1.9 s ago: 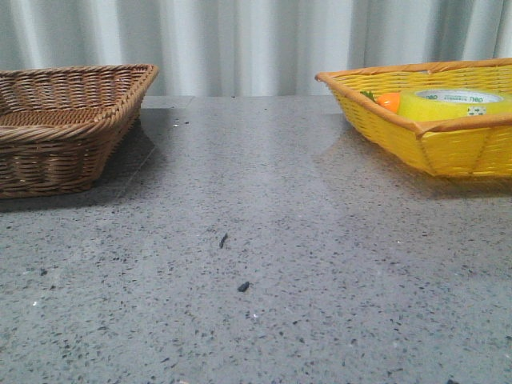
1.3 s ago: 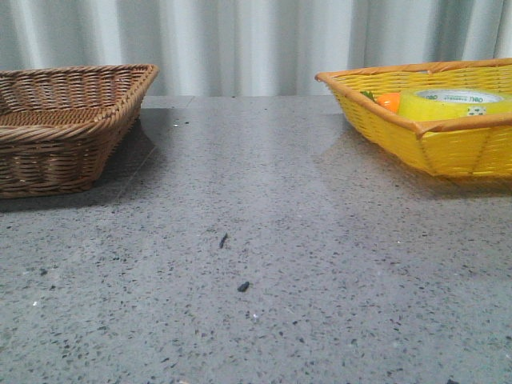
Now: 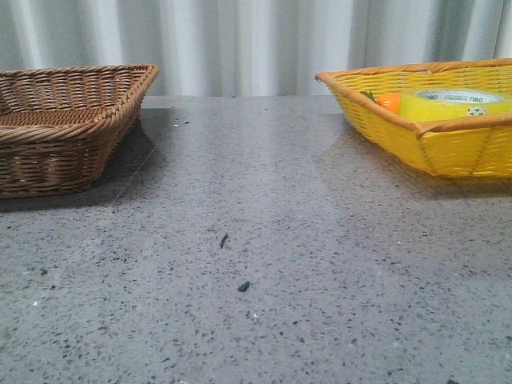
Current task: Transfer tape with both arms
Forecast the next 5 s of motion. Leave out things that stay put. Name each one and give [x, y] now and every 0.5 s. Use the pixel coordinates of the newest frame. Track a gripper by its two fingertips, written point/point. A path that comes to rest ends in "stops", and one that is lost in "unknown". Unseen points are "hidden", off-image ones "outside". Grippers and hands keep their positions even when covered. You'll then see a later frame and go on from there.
yellow tape roll: [456, 119] [456, 119] [456, 119] [456, 119] [456, 119] [460, 120] [465, 121] hidden hidden hidden [274, 134]

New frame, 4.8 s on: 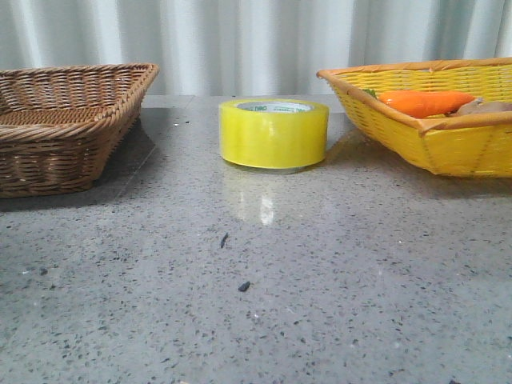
yellow tape roll: [274, 134] [276, 134] [278, 134] [280, 134] [280, 134] [289, 142] [249, 55] [113, 0] [7, 54] [9, 81] [12, 107]
left gripper: outside outside outside [207, 78]/[266, 69] [217, 113]/[275, 107] [238, 122]/[262, 120] outside outside outside outside outside

